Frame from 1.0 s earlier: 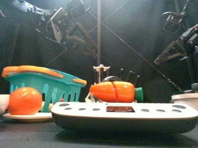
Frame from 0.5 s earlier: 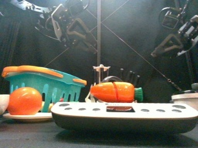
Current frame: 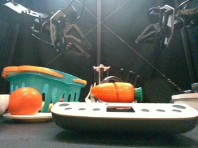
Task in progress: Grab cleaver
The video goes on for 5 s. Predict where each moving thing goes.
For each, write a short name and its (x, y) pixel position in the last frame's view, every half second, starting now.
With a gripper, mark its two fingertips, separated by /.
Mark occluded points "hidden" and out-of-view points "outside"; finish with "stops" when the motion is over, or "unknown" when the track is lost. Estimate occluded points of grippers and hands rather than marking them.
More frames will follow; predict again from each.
left gripper: (91, 47)/(89, 57) (87, 40)/(86, 51) (86, 42)/(85, 53) (87, 42)/(85, 53) (86, 45)/(83, 56) (85, 46)/(82, 57) (84, 47)/(82, 58) (84, 48)/(81, 59) stops
right gripper: (136, 41)/(137, 43) (133, 31)/(135, 32) (131, 36)/(133, 37) (133, 36)/(135, 37) (124, 51)/(126, 52) (122, 60)/(125, 60) (119, 64)/(125, 66) (119, 69)/(125, 71) (119, 73)/(125, 75) (120, 76)/(124, 77) (122, 73)/(124, 73)

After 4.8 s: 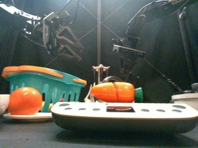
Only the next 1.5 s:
black-handled toy cleaver: (122, 84) (123, 78) (124, 78) (126, 78)
right gripper: (122, 75)/(124, 76) (123, 69)/(125, 69) (124, 69)/(126, 69) (125, 69)/(127, 69)

